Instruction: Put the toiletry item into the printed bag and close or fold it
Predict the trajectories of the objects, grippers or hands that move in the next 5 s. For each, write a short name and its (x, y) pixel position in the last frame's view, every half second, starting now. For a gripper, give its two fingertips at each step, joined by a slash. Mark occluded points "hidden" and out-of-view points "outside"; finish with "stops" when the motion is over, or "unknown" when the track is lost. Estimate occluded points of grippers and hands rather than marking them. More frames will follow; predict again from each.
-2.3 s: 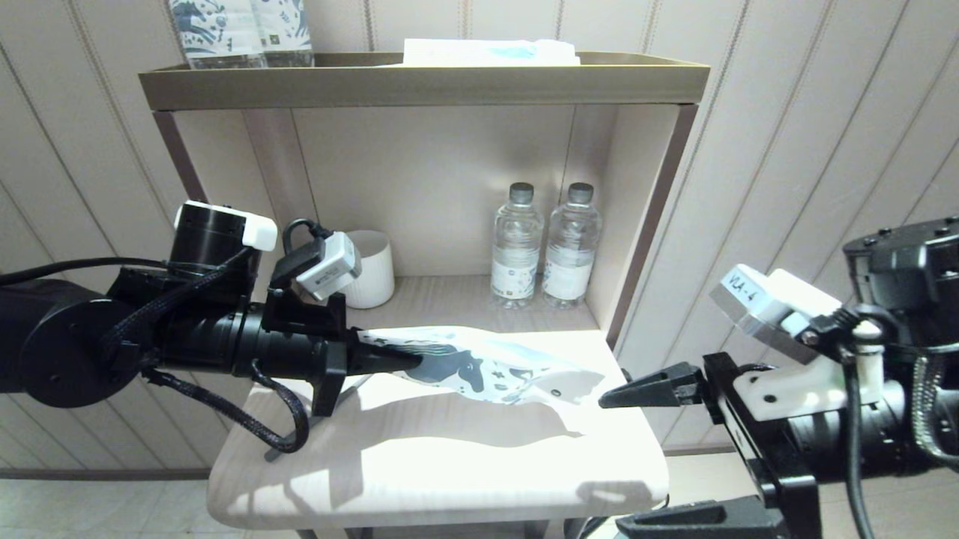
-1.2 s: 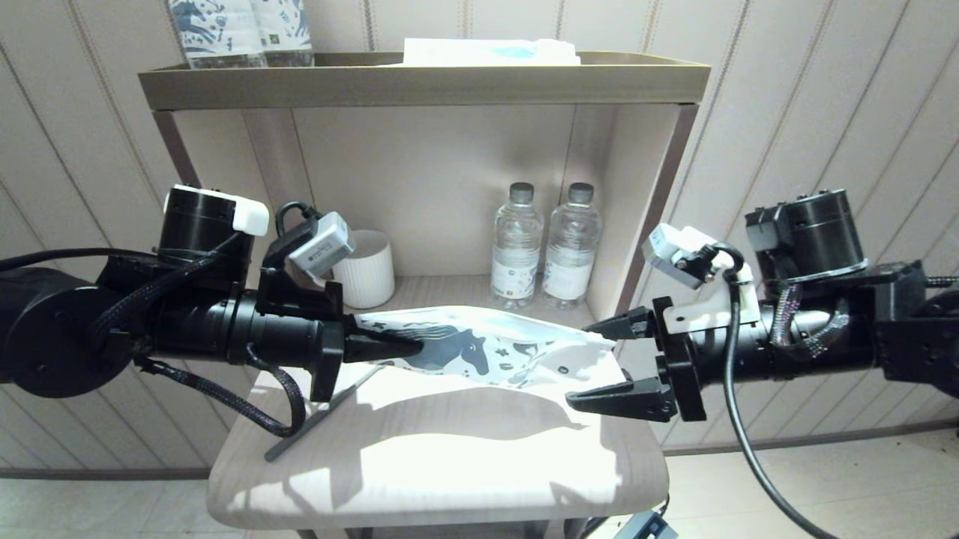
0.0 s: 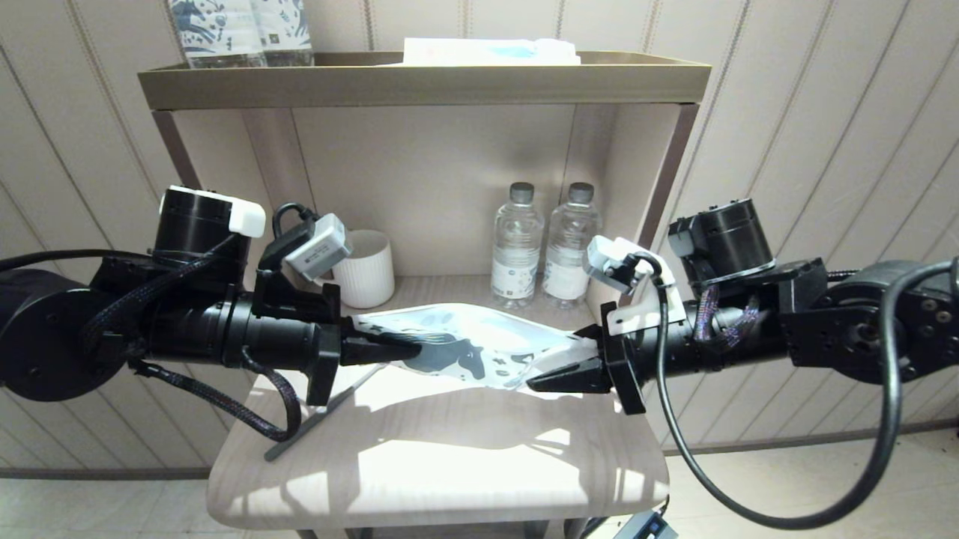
whale-print zip bag: (474, 347) (474, 349) (482, 339) (491, 329) (517, 308) (526, 301) (530, 298) (533, 296) (536, 296) (538, 298) (540, 319)
gray toothbrush: (328, 407) (328, 407) (328, 407) (328, 407) (328, 407) (328, 407) (328, 407) (328, 407) (329, 407) (332, 396) (328, 341)
robot's left gripper: (419, 351)/(420, 352) (420, 350)/(420, 352) (420, 344)/(425, 357) (405, 341)/(419, 384) (346, 362)/(369, 420) (322, 389)/(354, 450) (339, 378)/(371, 431) (345, 399)/(362, 428) (347, 406)/(352, 415) (348, 404)/(349, 406) (352, 343)/(353, 345)
robot's right gripper: (529, 385)/(534, 359) (532, 375)/(533, 371) (533, 376)/(533, 371) (547, 365)/(548, 361) (584, 357)/(584, 352) (595, 350)/(596, 345) (596, 350)/(596, 345) (600, 349)/(600, 345) (603, 349)/(604, 344) (607, 347)/(608, 342) (611, 363)/(611, 358)

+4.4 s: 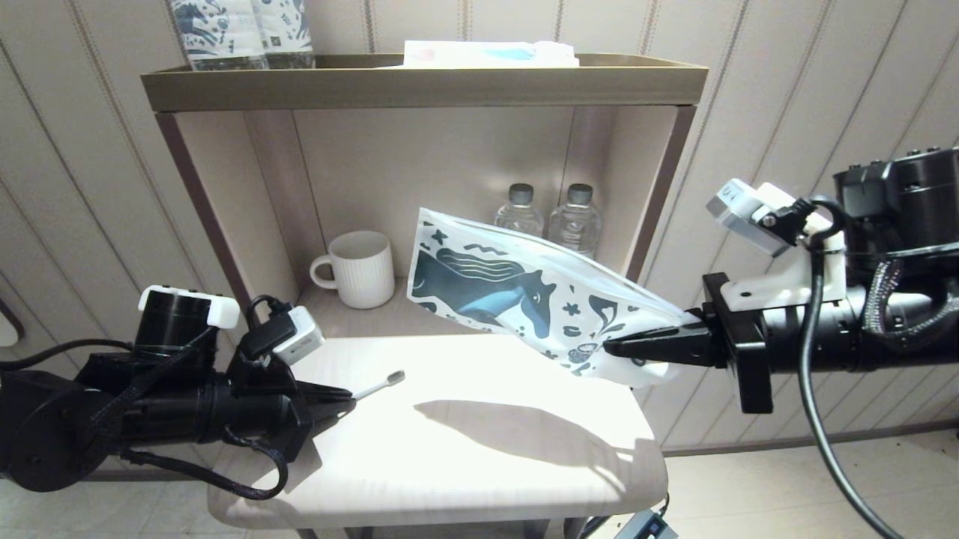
whale-print zip bag: (538, 293) (540, 315) (536, 336) (525, 356) (512, 367) (503, 392) (499, 405) (501, 411) (502, 412) (505, 412) (498, 417)
gray toothbrush: (333, 407) (329, 352) (324, 293) (318, 228) (362, 340) (415, 396) (443, 393) (453, 386) (444, 377) (457, 377) (460, 388)
robot's left gripper: (348, 405)/(349, 407) (352, 361)/(353, 363) (337, 271)/(339, 272) (346, 205)/(348, 207) (390, 345)/(390, 350) (437, 394)/(438, 400) (467, 397)/(467, 402) (485, 393)/(486, 397) (470, 381)/(471, 385) (479, 377)/(480, 381) (493, 392)/(493, 395)
robot's right gripper: (607, 347)/(607, 342) (608, 352)/(609, 347) (609, 367)/(610, 361) (595, 378)/(597, 372) (587, 387)/(588, 380) (571, 411)/(572, 404) (569, 419)/(570, 412) (570, 428)/(572, 421) (572, 432)/(573, 424) (569, 442)/(570, 435) (563, 441)/(564, 433)

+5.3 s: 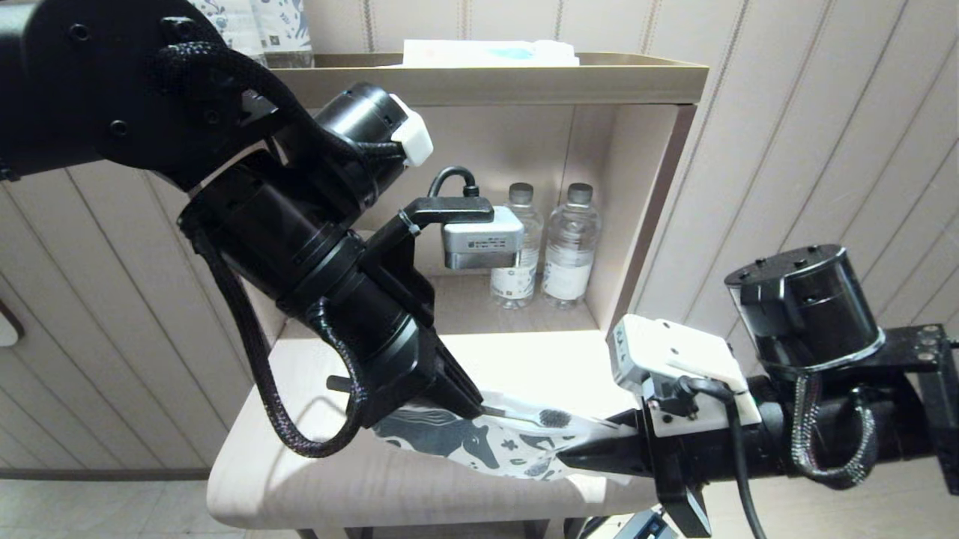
whale-print zip bag: (493, 433) (470, 474) (465, 467) (477, 447) (490, 428) (491, 424) (485, 421) (476, 419) (466, 418) (457, 416) (457, 415)
gray toothbrush: (448, 401) (435, 424) (437, 431) (454, 418) (470, 405) (462, 385) (447, 374) (439, 379) (483, 331) (530, 280) (557, 296)
robot's left gripper: (477, 410)/(478, 414) (466, 433)/(467, 438) (470, 441)/(470, 445) (480, 419)/(481, 423) (486, 404)/(486, 408) (482, 384)/(483, 388) (468, 375)/(468, 379) (462, 383)/(462, 387) (450, 328)/(451, 331) (538, 279)/(539, 283) (577, 298)/(578, 301)
robot's right gripper: (559, 459)/(560, 450) (552, 497)/(552, 488) (540, 489)/(540, 479) (534, 444)/(534, 435) (532, 452)/(532, 443) (532, 451)/(532, 443) (533, 438)/(533, 430) (532, 444)/(532, 436) (526, 453)/(526, 445) stops

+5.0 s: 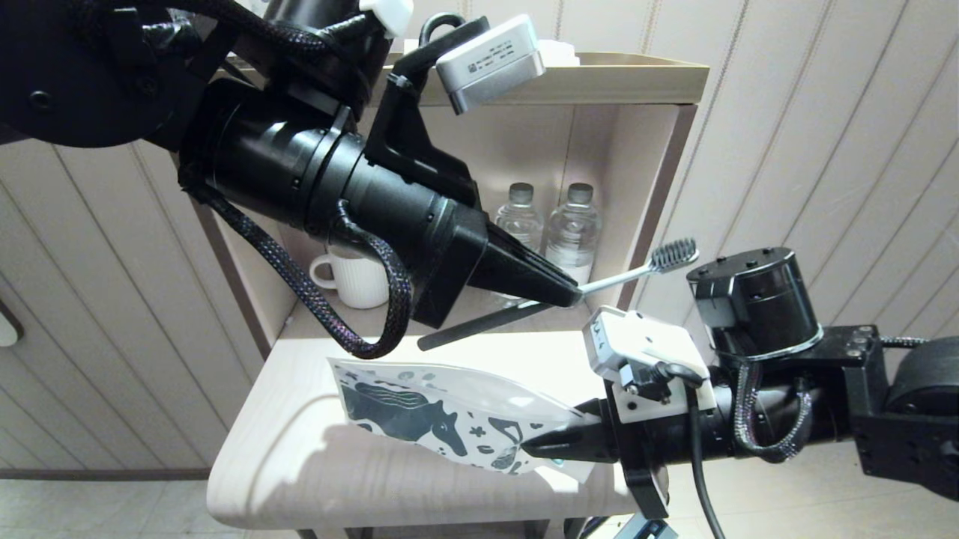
whale-print zip bag: (457, 415) (456, 418) (454, 421) (453, 414) (452, 409) (450, 413) (450, 410) (445, 395) (441, 387) stops
gray toothbrush: (557, 296) (566, 314) (574, 331) (572, 335) (518, 353) (478, 371) (447, 371) (441, 359) (443, 358) (446, 363) (445, 367)
robot's left gripper: (577, 298)/(578, 301) (591, 313)/(594, 316) (595, 330)/(597, 332) (593, 336)/(595, 338) (522, 352)/(523, 354) (493, 375)/(494, 377) (463, 370)/(463, 373) (452, 365)/(452, 368) (469, 349)/(469, 352) (466, 358)/(467, 361) (463, 365)/(464, 368)
robot's right gripper: (523, 451)/(523, 443) (525, 454)/(526, 446) (523, 450)/(523, 442) (522, 446)/(522, 438) (521, 440)/(521, 432) (519, 432)/(520, 424) (519, 426)/(520, 418) (517, 416)/(518, 409) (503, 372)/(505, 366) stops

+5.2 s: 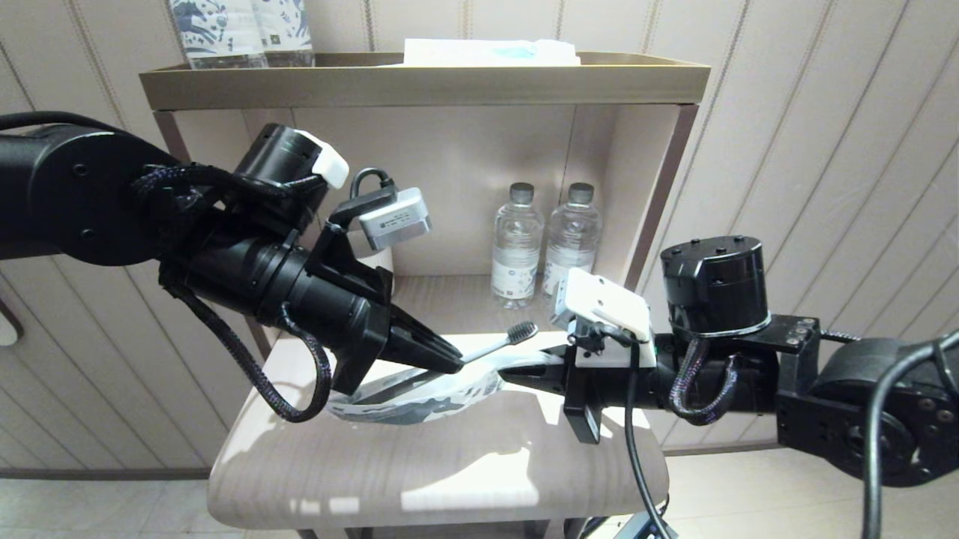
whale-print zip bag: (436, 385) (442, 400) (437, 397) (426, 366) (430, 357) (435, 348) (439, 343) (442, 344) (446, 344) stops
gray toothbrush: (444, 368) (446, 403) (440, 400) (429, 362) (433, 355) (437, 347) (440, 343) (443, 343) (446, 343) stops
robot's left gripper: (460, 366)/(461, 369) (456, 354)/(464, 388) (441, 335)/(456, 391) (382, 311)/(401, 344) (344, 301)/(353, 334) (367, 288)/(375, 338) (443, 274)/(470, 327) (504, 365)/(505, 367) (545, 396)/(546, 398) (556, 394)/(557, 396) (554, 377)/(555, 379)
robot's right gripper: (499, 375)/(501, 369) (498, 378)/(500, 372) (498, 380)/(500, 374) (492, 351)/(494, 346) (499, 334)/(501, 330) (499, 336)/(502, 332) (495, 337)/(497, 333) (495, 334)/(497, 330) (495, 335)/(498, 332) (497, 342)/(499, 338) (498, 346)/(500, 342)

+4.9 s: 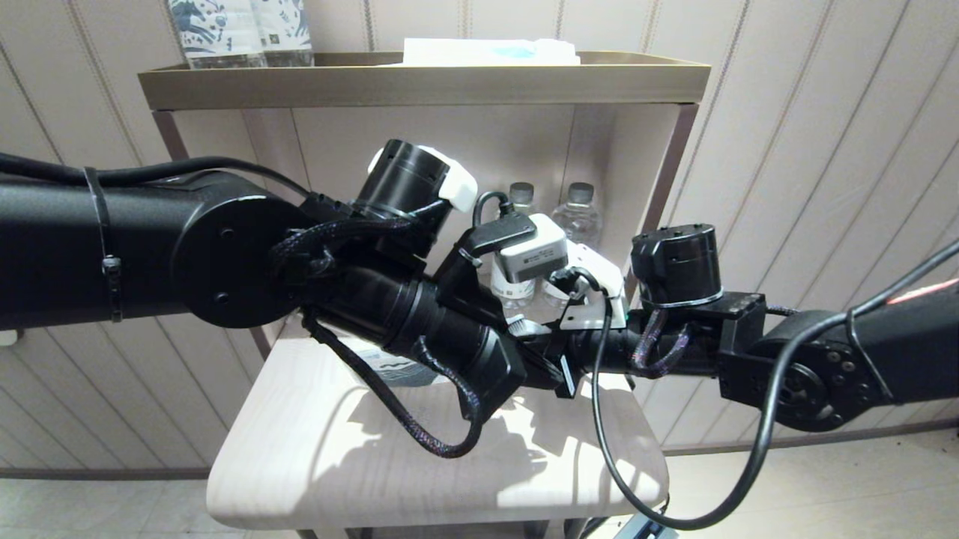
whale-print zip bag: (447, 350) (451, 353) (445, 359) (442, 350) (448, 342) (458, 337) (510, 391) (531, 402) (478, 375) (478, 329) (482, 313)
gray toothbrush: (447, 349) (449, 353) (442, 360) (439, 352) (446, 342) (463, 330) (517, 372) (535, 384) (480, 361) (480, 315) (482, 298)
robot's left gripper: (559, 383)/(560, 385) (540, 356)/(541, 358) (533, 345)/(534, 347) (516, 321)/(517, 322) (419, 278)/(420, 280) (312, 339)/(313, 340) (318, 332)/(319, 333) (350, 313)/(350, 314) (379, 316)/(379, 317) (365, 316)/(365, 317) (359, 311)/(359, 312)
robot's right gripper: (497, 345)/(500, 341) (500, 349)/(502, 345) (499, 353)/(501, 349) (500, 350)/(503, 346) (503, 339)/(506, 335) (513, 334)/(515, 331) (579, 371)/(581, 366) (615, 378)/(616, 372) (541, 349)/(543, 345) (547, 316)/(550, 311) (551, 298)/(553, 295)

